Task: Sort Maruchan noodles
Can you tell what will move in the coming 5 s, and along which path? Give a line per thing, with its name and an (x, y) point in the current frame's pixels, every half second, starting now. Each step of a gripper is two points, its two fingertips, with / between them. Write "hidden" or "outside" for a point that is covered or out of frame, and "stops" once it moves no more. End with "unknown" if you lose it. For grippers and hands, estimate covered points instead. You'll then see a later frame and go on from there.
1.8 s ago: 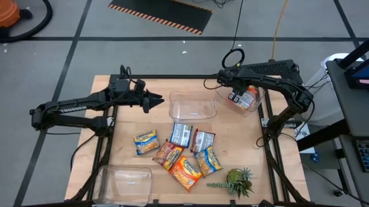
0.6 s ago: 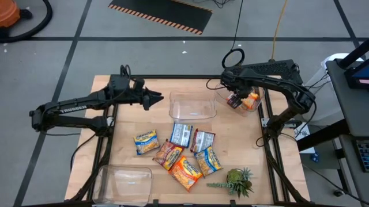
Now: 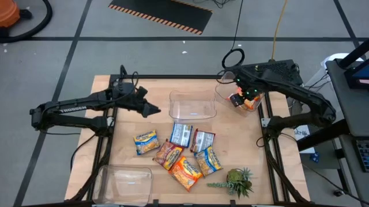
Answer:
blue and yellow noodle packet: (146, 142) (146, 142) (146, 142) (146, 142) (146, 142) (148, 143) (150, 144) (154, 142) (160, 139) (167, 131) (172, 119)
robot's left gripper: (158, 109)/(161, 111) (143, 129)/(147, 131) (132, 138)/(138, 139) (130, 139)/(136, 141) (132, 141)/(138, 143) (136, 146)/(142, 148) (140, 148)/(143, 149) (147, 146)/(147, 147) (154, 141)/(154, 141) (160, 133)/(160, 133) (165, 122)/(165, 122)
robot's right gripper: (238, 102)/(245, 98) (225, 100)/(231, 95) (224, 113)/(229, 107) (222, 119)/(225, 112) (219, 119)/(223, 113) (218, 124)/(223, 118) (217, 125)/(222, 119) (216, 124)/(221, 118) (212, 122)/(217, 116) (204, 120)/(208, 115) (200, 111)/(203, 107)

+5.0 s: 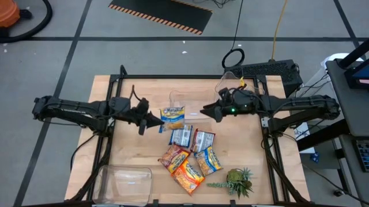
blue and yellow noodle packet: (172, 119) (174, 102) (174, 102) (173, 102) (175, 99) (176, 96) (182, 98) (187, 100) (192, 102) (196, 103) (199, 105)
robot's left gripper: (165, 122)/(165, 122) (166, 108)/(166, 108) (164, 107)/(164, 107) (164, 107)/(164, 107) (165, 106)/(165, 106) (166, 98)/(166, 99) (163, 91)/(165, 94) (161, 96)/(164, 99) (161, 100)/(164, 103) (162, 103)/(164, 107) (162, 106)/(165, 110)
robot's right gripper: (200, 111)/(203, 107) (198, 97)/(200, 97) (187, 101)/(188, 102) (181, 98)/(180, 100) (181, 99)/(181, 100) (182, 97)/(182, 98) (187, 95)/(187, 96) (191, 101)/(192, 102) (194, 100)/(197, 101) (196, 102)/(199, 102) (198, 105)/(202, 105)

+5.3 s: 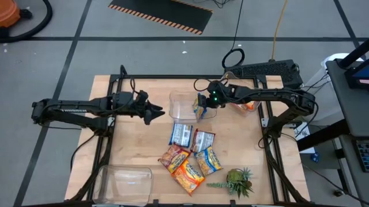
robot's left gripper: (163, 109)/(165, 113) (163, 116)/(164, 121) (162, 118)/(164, 123) (155, 128)/(157, 133) (154, 140)/(157, 146) (159, 150)/(162, 155) (158, 153)/(160, 161) (157, 150)/(158, 161) (158, 151)/(159, 161) (160, 152)/(159, 159) (159, 154)/(157, 161)
robot's right gripper: (198, 105)/(203, 105) (200, 103)/(206, 104) (206, 101)/(212, 101) (205, 97)/(209, 96) (207, 103)/(210, 101) (210, 114)/(212, 110) (214, 120)/(214, 117) (217, 121)/(218, 117) (217, 120)/(219, 116) (212, 116)/(214, 113) (212, 113)/(214, 111)

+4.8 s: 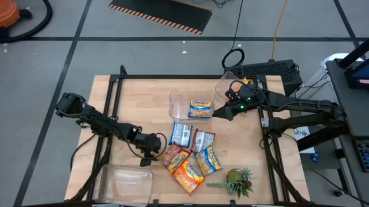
dark red noodle packet: (174, 158) (174, 158) (174, 158) (175, 157) (173, 148) (161, 137) (157, 126) (159, 118) (167, 127) (153, 136) (161, 123)
robot's left gripper: (158, 154)/(157, 161) (159, 155)/(157, 162) (160, 157)/(158, 162) (163, 161)/(162, 162) (162, 152)/(162, 152) (155, 143)/(155, 143) (157, 133)/(157, 133) (152, 125)/(152, 125) (154, 128)/(154, 128) (155, 127)/(155, 127) (162, 107)/(162, 107)
robot's right gripper: (212, 115)/(214, 112) (211, 111)/(214, 109) (211, 107)/(214, 106) (211, 105)/(214, 104) (211, 105)/(215, 103) (211, 109)/(214, 107) (198, 115)/(199, 115) (183, 112)/(184, 109) (174, 109)/(174, 102) (172, 121)/(172, 114) (171, 125)/(175, 115)

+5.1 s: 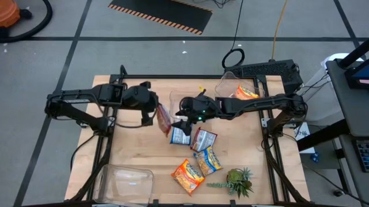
dark red noodle packet: (164, 120) (165, 112) (166, 111) (167, 110) (168, 109) (169, 109) (171, 108) (171, 108) (172, 110) (175, 101) (185, 85)
robot's left gripper: (161, 105)/(161, 105) (159, 98)/(159, 98) (159, 97)/(159, 97) (163, 96)/(163, 96) (158, 99)/(158, 99) (158, 103)/(158, 103) (158, 103)/(158, 103) (158, 103)/(158, 103) (157, 106)/(159, 109) (152, 103)/(155, 107) (170, 93)/(174, 98)
robot's right gripper: (172, 124)/(176, 114) (173, 123)/(178, 113) (170, 117)/(174, 107) (170, 115)/(174, 106) (171, 110)/(176, 103) (170, 109)/(175, 103) (168, 110)/(173, 104) (169, 108)/(172, 104) (170, 111)/(172, 108) (174, 102)/(176, 99) (186, 83)/(186, 80)

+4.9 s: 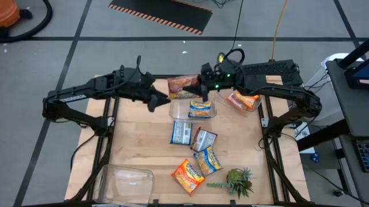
dark red noodle packet: (183, 87) (192, 77) (193, 75) (195, 73) (195, 71) (191, 74) (172, 91) (147, 124) (132, 149) (128, 169) (137, 179)
robot's left gripper: (168, 97)/(171, 101) (174, 86)/(178, 92) (183, 79)/(188, 86) (193, 76)/(196, 83) (192, 75)/(194, 78) (188, 78)/(189, 81) (165, 91)/(166, 95) (141, 124)/(140, 128) (117, 147)/(115, 152) (123, 162)/(120, 167) (129, 174)/(126, 179)
robot's right gripper: (183, 87)/(184, 84) (192, 76)/(192, 73) (194, 76)/(193, 73) (195, 72)/(195, 69) (196, 69)/(196, 66) (196, 70)/(196, 65) (200, 76)/(201, 71) (208, 78)/(208, 73) (213, 87)/(211, 81) (216, 83)/(215, 78) (218, 83)/(218, 78)

